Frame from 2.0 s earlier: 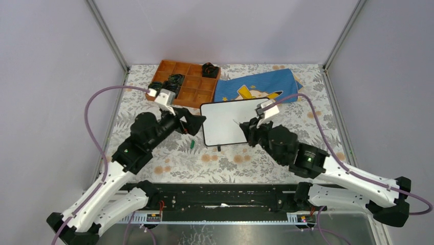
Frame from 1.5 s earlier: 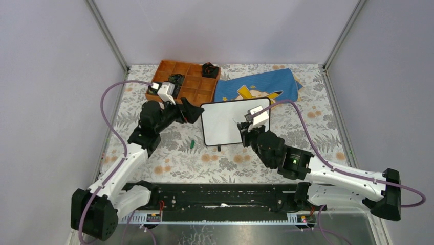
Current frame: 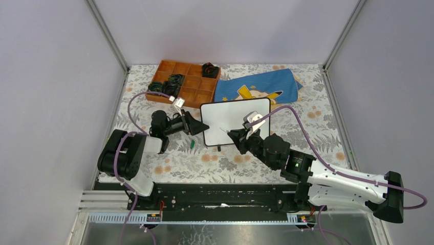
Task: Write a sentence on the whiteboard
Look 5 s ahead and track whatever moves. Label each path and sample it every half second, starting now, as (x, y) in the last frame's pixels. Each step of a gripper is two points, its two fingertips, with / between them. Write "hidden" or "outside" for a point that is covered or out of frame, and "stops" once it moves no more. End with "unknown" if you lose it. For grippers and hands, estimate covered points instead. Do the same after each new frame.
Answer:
white marker pen: (228, 133) (227, 133) (226, 132) (223, 128) (217, 124) (216, 122) (215, 121) (216, 119) stops
robot's left gripper: (204, 122)/(208, 124) (202, 126)/(207, 127) (203, 127)/(209, 129) (205, 128)/(211, 131) stops
robot's right gripper: (229, 132)/(230, 131) (228, 132)/(229, 131) (226, 132)/(227, 131) (223, 127)/(224, 127) (217, 123)/(218, 122) (217, 121)/(218, 121) (216, 118)/(217, 118) (217, 117)/(219, 116) (218, 117)/(219, 116) (219, 119)/(220, 119) (222, 119)/(223, 119)

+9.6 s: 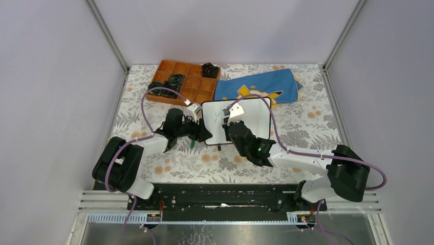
robot's right gripper: (227, 123)/(228, 122) (228, 122)/(229, 122) (228, 119)/(229, 119) (226, 119)/(228, 119) (225, 120)/(226, 120) (233, 115)/(234, 114) (230, 119)/(232, 118) (231, 119)/(232, 119) (231, 120)/(232, 119) (233, 122)/(234, 122) (235, 122)/(236, 121)

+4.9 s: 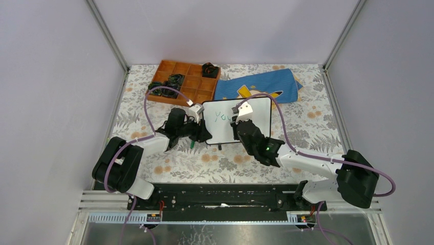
white marker pen: (233, 122) (233, 121) (232, 121) (238, 118) (241, 118) (242, 117) (240, 118) (239, 118) (240, 119) (242, 120) (244, 120)
robot's right gripper: (234, 122)/(236, 121) (235, 121)/(236, 121) (235, 119)/(236, 119) (237, 117)/(238, 117) (242, 117)/(243, 116) (244, 116)/(245, 116) (243, 116)/(244, 116) (240, 118)/(241, 118) (241, 120)/(242, 120) (243, 121)/(244, 121) (247, 119)/(248, 118)

